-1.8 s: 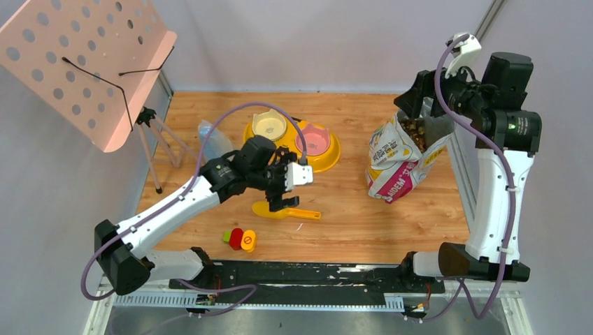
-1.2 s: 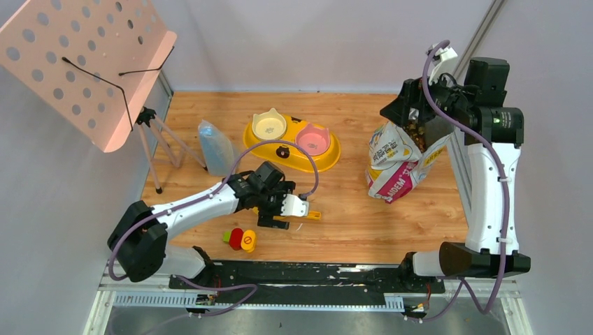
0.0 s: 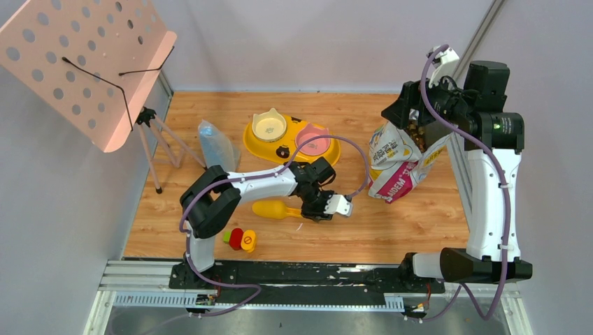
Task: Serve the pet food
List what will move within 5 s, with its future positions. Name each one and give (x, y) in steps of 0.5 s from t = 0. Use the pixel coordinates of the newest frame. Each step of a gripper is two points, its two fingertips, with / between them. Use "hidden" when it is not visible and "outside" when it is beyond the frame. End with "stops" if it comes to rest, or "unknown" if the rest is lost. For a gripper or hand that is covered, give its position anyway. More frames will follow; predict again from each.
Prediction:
yellow plastic scoop: (281, 211) (282, 205) (292, 167) (303, 128) (300, 124) (300, 118) (316, 107) (340, 99) (345, 128) (349, 146) (340, 144)
robot's left gripper: (321, 214)/(318, 222) (314, 219)/(314, 219) (334, 155)/(334, 155) (323, 99)/(323, 100) (319, 87)/(318, 89) (324, 81)/(323, 83) (278, 65)/(283, 78) (220, 109)/(239, 128) (235, 118)/(248, 141) (244, 110)/(258, 137) (285, 115)/(298, 127)
robot's right gripper: (384, 112)/(408, 103) (383, 111)/(408, 102) (378, 112)/(399, 101) (346, 141)/(351, 121) (313, 144)/(315, 128) (296, 130)/(296, 128) (317, 105)/(318, 104) (352, 110)/(352, 109) (357, 124)/(357, 122) (362, 146)/(363, 144) (356, 143)/(357, 142)

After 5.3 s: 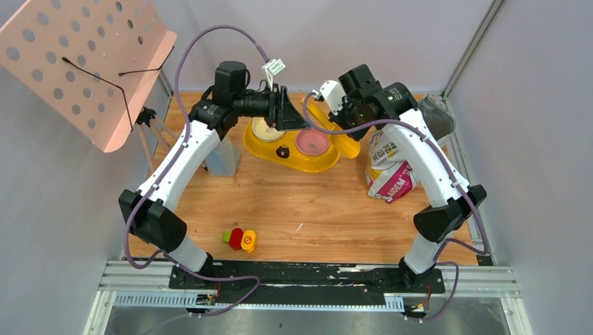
yellow plastic scoop: (337, 136) (332, 138) (330, 138) (322, 138) (326, 143) (329, 143) (327, 144) (325, 144) stops
robot's left gripper: (302, 121)/(310, 125) (307, 110)/(313, 112) (311, 111)/(313, 111) (302, 112)/(303, 113) (303, 113)/(303, 114) (303, 114)/(303, 114) (301, 119)/(303, 119) (302, 124)/(304, 124) (302, 124)/(303, 125) (302, 125)/(303, 125) (301, 129)/(302, 129)
robot's right gripper: (350, 135)/(351, 134) (344, 137)/(345, 136) (341, 140)/(344, 137) (348, 151)/(359, 138) (333, 142)/(341, 129) (331, 142)/(332, 141) (328, 142)/(329, 141) (325, 139)/(326, 137) (326, 137)/(327, 135) (326, 136)/(327, 134) (357, 121)/(371, 112)

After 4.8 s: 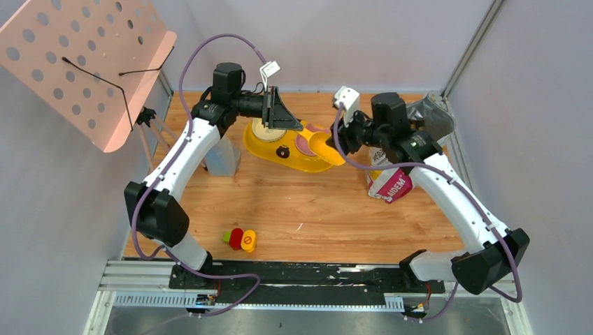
yellow plastic scoop: (322, 145) (318, 145) (316, 144) (310, 138) (338, 118) (349, 129) (359, 138) hidden hidden (355, 142) (355, 137)
open pet food bag: (405, 155) (405, 155) (405, 155) (403, 149) (382, 153) (371, 156) (374, 158) (374, 162) (373, 161) stops
robot's left gripper: (302, 127)/(303, 127) (299, 131)/(300, 132) (296, 130)/(297, 132) (290, 124)/(292, 127) (314, 104)/(316, 109) (338, 119)/(341, 123) (354, 130)/(357, 136) (357, 138)/(360, 144) (359, 144)/(363, 148) (351, 140)/(355, 142) (348, 133)/(351, 133)
robot's right gripper: (328, 141)/(336, 131) (418, 101)/(447, 101) (434, 124)/(463, 131) (441, 124)/(443, 124) (390, 116)/(391, 116) (379, 120)/(380, 120) (393, 116)/(394, 115) (391, 124)/(392, 124) (386, 126)/(387, 126) stops

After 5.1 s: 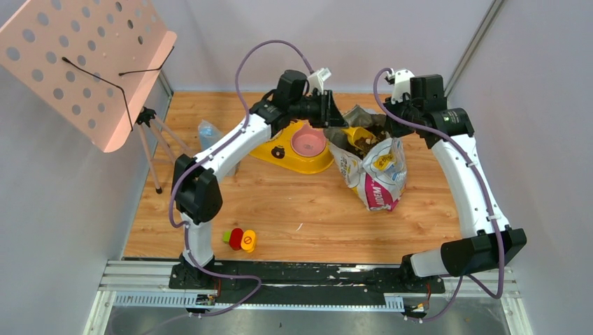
yellow plastic scoop: (355, 135) (349, 119) (350, 113) (343, 108) (317, 105) (296, 112) (288, 118) (282, 125) (285, 128) (291, 130) (312, 92)
open pet food bag: (370, 157) (373, 158) (375, 158) stops
robot's left gripper: (344, 125)/(347, 125) (325, 113)/(327, 110) (317, 102)/(318, 98) (326, 107)/(327, 102) (292, 99)/(292, 95) (274, 110)/(274, 107) (268, 116)/(269, 112) (264, 120)/(266, 117) (272, 123)/(275, 121) (284, 122)/(288, 123) (291, 96)/(296, 97)
robot's right gripper: (387, 127)/(388, 127) (392, 127)/(394, 127) (393, 127)/(394, 127) (394, 128)/(396, 128) (396, 129)/(397, 129) (398, 132)/(399, 131) stops

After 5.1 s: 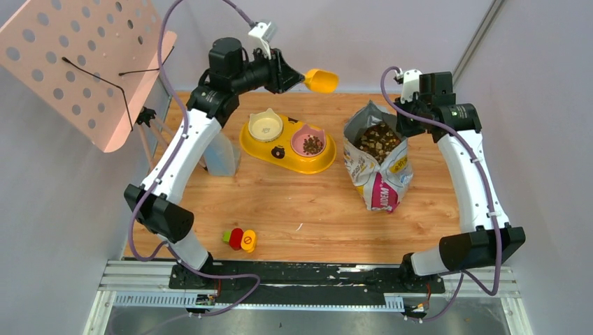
yellow plastic scoop: (318, 81) (344, 116) (358, 140) (362, 144) (364, 145) (365, 142) (367, 137) (360, 129) (358, 126) (358, 123) (358, 113)
robot's left gripper: (300, 76)/(304, 77) (340, 107)/(342, 110) (352, 129)/(356, 132) (359, 139)/(364, 142) (362, 141)/(366, 144) (370, 140)/(373, 141) (357, 128)/(360, 128) (339, 114)/(341, 112) (339, 107)/(342, 105) (333, 112)/(335, 109) (331, 104)/(332, 100)

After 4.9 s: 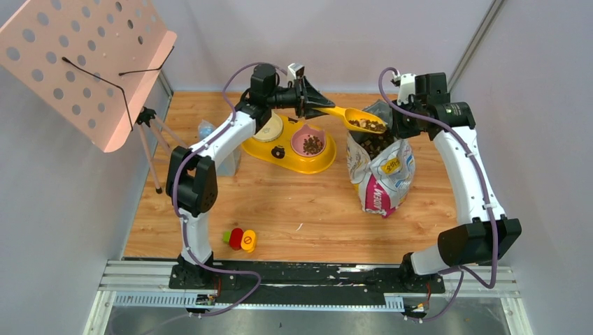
yellow plastic scoop: (358, 119) (350, 102) (321, 102) (306, 102) (291, 105) (270, 109) (259, 113) (251, 106) (248, 109) (271, 112) (325, 99)
pink perforated music stand: (94, 70) (94, 70) (94, 70) (94, 70) (92, 70) (76, 70) (85, 56) (100, 49) stops
robot's left gripper: (332, 108)/(333, 104) (332, 95)/(332, 90) (300, 99)/(300, 95) (284, 102)/(284, 98) (270, 105)/(270, 101) (242, 113)/(242, 109) (240, 117)/(240, 113) (232, 102)/(235, 99) (243, 112)/(247, 110) (250, 108)/(255, 108) (277, 79)/(282, 80)

